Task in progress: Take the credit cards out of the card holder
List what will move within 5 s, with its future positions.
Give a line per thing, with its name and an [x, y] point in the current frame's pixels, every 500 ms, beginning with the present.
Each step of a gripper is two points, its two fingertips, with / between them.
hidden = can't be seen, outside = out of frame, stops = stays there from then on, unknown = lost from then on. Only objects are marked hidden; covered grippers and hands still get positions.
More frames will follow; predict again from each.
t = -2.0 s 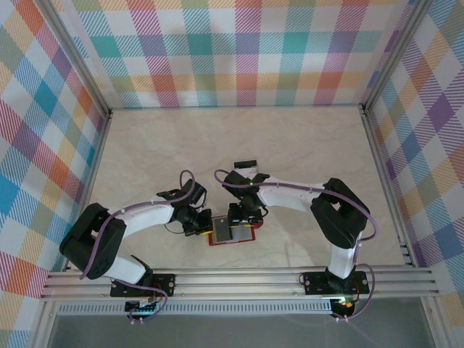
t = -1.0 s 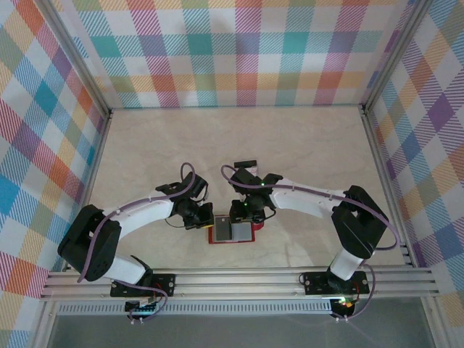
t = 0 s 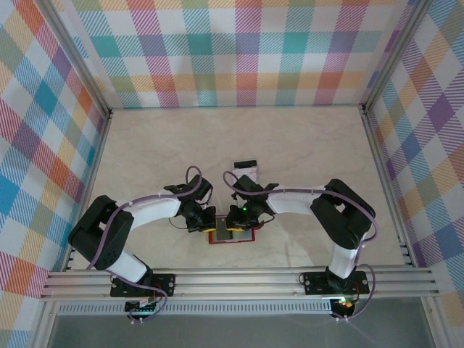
black credit card: [223, 229] [223, 228] [223, 228] [222, 228] [223, 228] [223, 228] [225, 227] [227, 226] [229, 227] [239, 218] [246, 196]
robot's right gripper: [228, 224]/[232, 225] [228, 222]/[231, 223] [227, 221]/[229, 222] [227, 221]/[230, 222] [224, 221]/[229, 223] [229, 221]/[231, 222] [230, 222]/[230, 222] [235, 218]/[236, 219] [234, 220]/[234, 220] [244, 211]/[245, 211] [251, 190]/[251, 190]

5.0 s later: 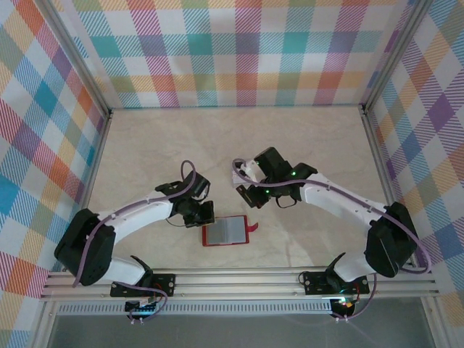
black credit card: [246, 196] [262, 189] [257, 168] [253, 166] [251, 167] stops
robot's left gripper: [211, 215]/[211, 215] [200, 220]/[202, 220] [198, 221]/[200, 221] [197, 223]/[199, 222] [197, 223]/[199, 222] [197, 223]/[199, 222] [203, 223]/[203, 223] [204, 225]/[204, 225] stops
robot's right gripper: [250, 190]/[251, 190] [255, 177]/[255, 177] [249, 158]/[248, 158] [248, 158]/[248, 158] [252, 162]/[252, 162] [250, 154]/[250, 148] [252, 154]/[258, 148] [241, 192]/[245, 192] [221, 219]/[222, 219] [211, 228]/[212, 228] [215, 228]/[220, 228]

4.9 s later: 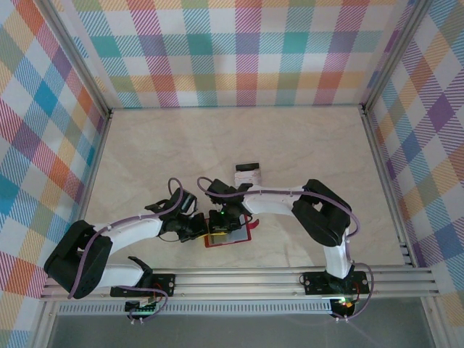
robot's right gripper: [213, 228]/[217, 228] [223, 227]/[233, 226] [238, 223]/[249, 220] [235, 220]/[245, 218] [220, 225]/[222, 225] [220, 226]/[224, 225] [222, 225]/[228, 225] [221, 226]/[226, 227] [222, 225]/[223, 225] [218, 222]/[218, 222] [221, 221]/[221, 221]

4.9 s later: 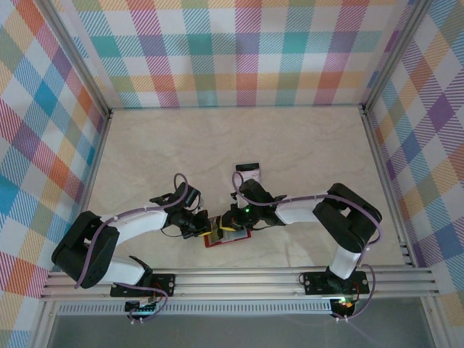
black credit card: [216, 230] [225, 224] [238, 214] [246, 201] [251, 186] [255, 171] [252, 167] [248, 168] stops
robot's left gripper: [209, 226]/[209, 226] [209, 226]/[209, 226] [208, 223]/[208, 222] [204, 216]/[206, 215] [198, 214]/[200, 214] [193, 218]/[195, 217] [192, 217]/[194, 217] [192, 219]/[195, 218] [181, 215]/[203, 209] [154, 191]/[180, 184] [126, 187]/[150, 177]
robot's right gripper: [221, 221]/[221, 221] [228, 217]/[229, 217] [241, 206]/[241, 206] [252, 197]/[252, 197] [258, 183]/[258, 182] [252, 162]/[252, 161] [251, 160]/[251, 159] [250, 156]/[249, 150] [256, 160]/[258, 140] [276, 174]/[293, 155] [300, 182]/[324, 175]

